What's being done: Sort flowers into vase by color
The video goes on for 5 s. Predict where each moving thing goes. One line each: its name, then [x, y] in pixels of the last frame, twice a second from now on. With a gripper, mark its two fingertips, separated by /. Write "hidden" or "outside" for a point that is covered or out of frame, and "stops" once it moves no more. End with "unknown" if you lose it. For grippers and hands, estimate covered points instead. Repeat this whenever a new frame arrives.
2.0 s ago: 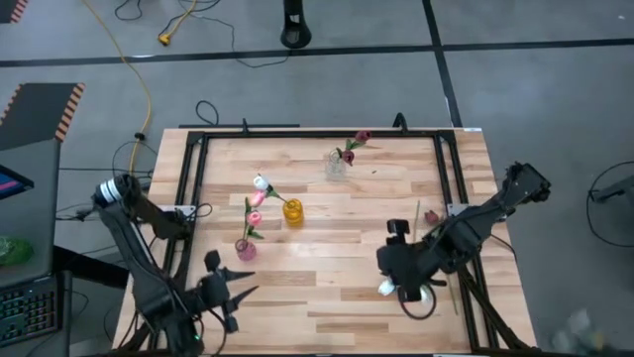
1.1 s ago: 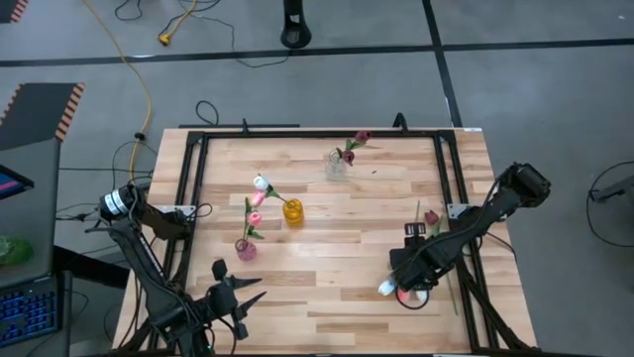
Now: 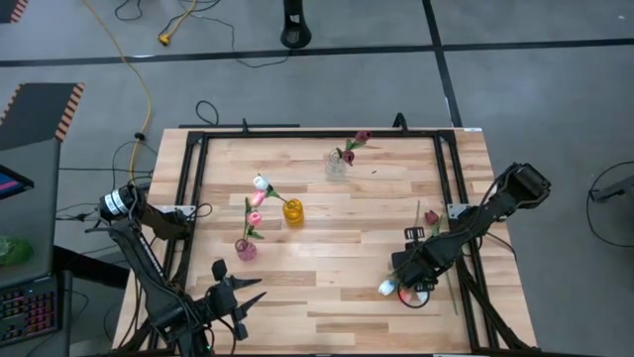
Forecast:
white tulip: [404, 271] [405, 264] [391, 266] [363, 267] [326, 255] [313, 224] [301, 210] [292, 197] [289, 191] stops
dark red tulip: [441, 253] [442, 256] [436, 269] [429, 273] stops
robot's right gripper: [412, 265]/[411, 254] [411, 261]/[411, 259] [400, 265]/[400, 264] [370, 264]/[370, 263] [325, 257]/[325, 256] [306, 222]/[306, 221] [291, 205]/[291, 204] [289, 194]/[289, 194] stops

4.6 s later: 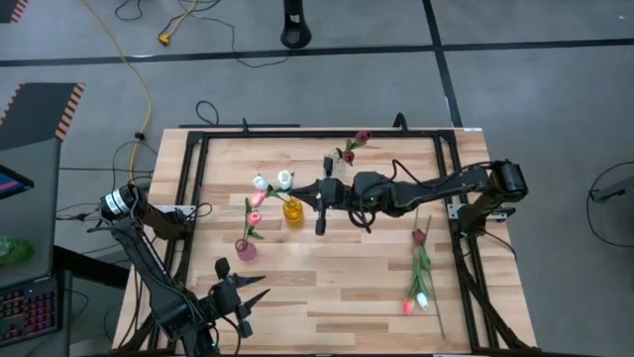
white tulip: [288, 190] [289, 188] [289, 188] [288, 186] [289, 186] [293, 193] [294, 203] stops
robot's right gripper: [289, 192]/[289, 191] [289, 192]/[289, 191] [289, 192]/[289, 191] [289, 187]/[290, 186] [290, 189]/[290, 188] [289, 194]/[291, 184] [305, 205]/[307, 190] [368, 235]/[370, 221] [411, 262]/[411, 248] [433, 271]/[437, 259] [432, 274]/[438, 266]

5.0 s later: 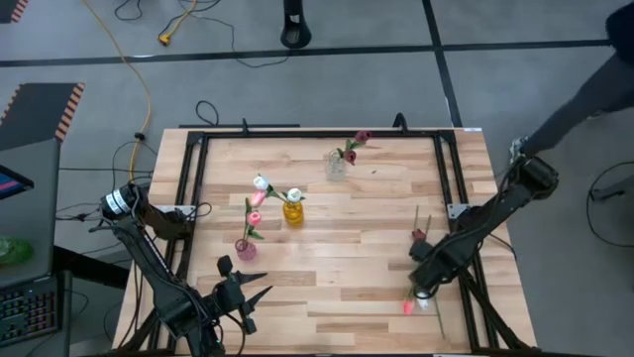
dark red tulip: [426, 274] [426, 274] [425, 273] [423, 271] [415, 255] [404, 225] [386, 204] [369, 182] [359, 156] [351, 141] [343, 136]
robot's right gripper: [432, 274]/[438, 266] [426, 274]/[432, 266] [428, 274]/[433, 267] [430, 270]/[430, 269] [422, 262]/[423, 261] [390, 223]/[391, 221] [370, 192]/[372, 190] [353, 168]/[354, 166] [354, 144]/[355, 142] [341, 134]/[342, 132] [337, 133]/[338, 131]

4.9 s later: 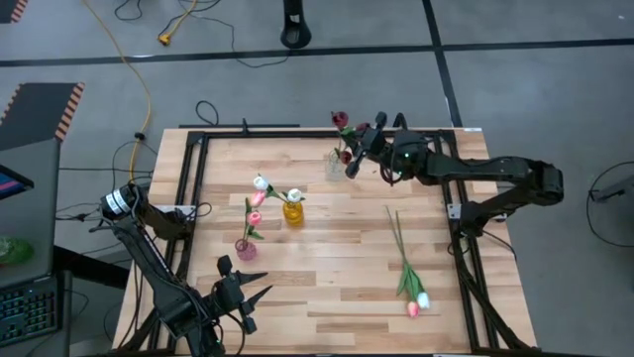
robot's right gripper: [337, 132]/[338, 131] [338, 129]/[339, 128] [337, 130]/[339, 128] [335, 134]/[342, 124] [335, 131]/[343, 120] [336, 138]/[343, 125] [369, 210]/[373, 197] [398, 245]/[406, 236] [401, 261]/[409, 254] stops

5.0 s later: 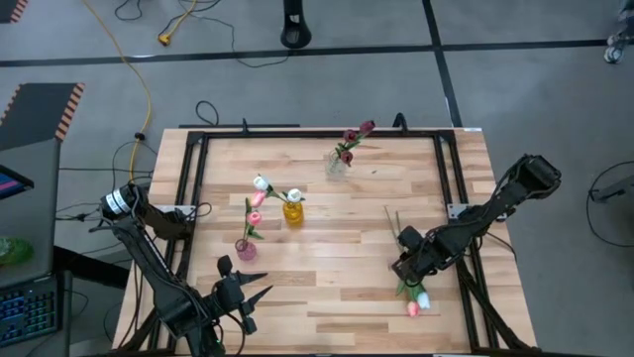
pink tulip: [405, 276] [405, 276] [405, 276] [405, 277] [399, 279] [392, 281] [378, 279] [368, 281] [359, 283] [350, 279] [344, 269]
robot's left gripper: [268, 274]/[273, 284] [268, 274]/[273, 284] [268, 274]/[273, 284] [268, 274]/[273, 284] [268, 274]/[273, 284] [268, 274]/[273, 284] [283, 275]/[287, 285] [309, 286]/[310, 298] [323, 286]/[322, 297] [329, 277]/[328, 287] [335, 267]/[333, 276]
robot's right gripper: [402, 260]/[408, 255] [403, 260]/[408, 255] [403, 264]/[408, 259] [402, 265]/[406, 261] [403, 264]/[404, 263] [385, 273]/[385, 273] [363, 272]/[363, 272] [355, 275]/[356, 275] [345, 272]/[346, 272] [339, 265]/[339, 265] [332, 247]/[332, 248]

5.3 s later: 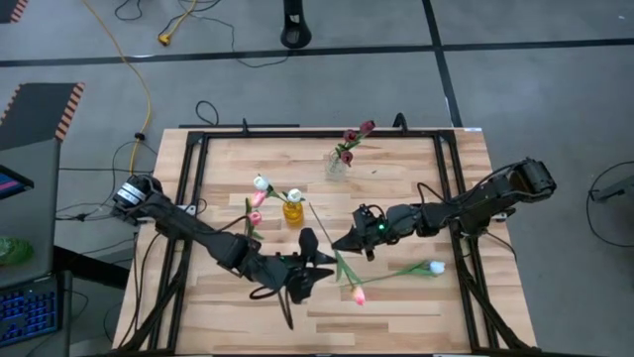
pink tulip: [343, 265] [343, 265] [343, 264] [344, 264] [343, 270] [332, 287] [291, 282] [249, 278] [231, 266] [229, 249] [228, 240]
robot's left gripper: [337, 260]/[334, 269] [343, 255]/[341, 263] [343, 257]/[342, 260] [343, 258]/[343, 259] [343, 264]/[343, 265] [338, 282]/[338, 283] [299, 292]/[299, 294] [256, 277]/[257, 278] [244, 249]/[245, 250] [244, 239]/[245, 240] [241, 234]/[242, 235]
robot's right gripper: [332, 246]/[332, 247] [332, 247]/[332, 247] [332, 247]/[332, 248] [332, 247]/[332, 248] [332, 247]/[332, 248] [333, 250]/[333, 249] [342, 265]/[342, 262] stops

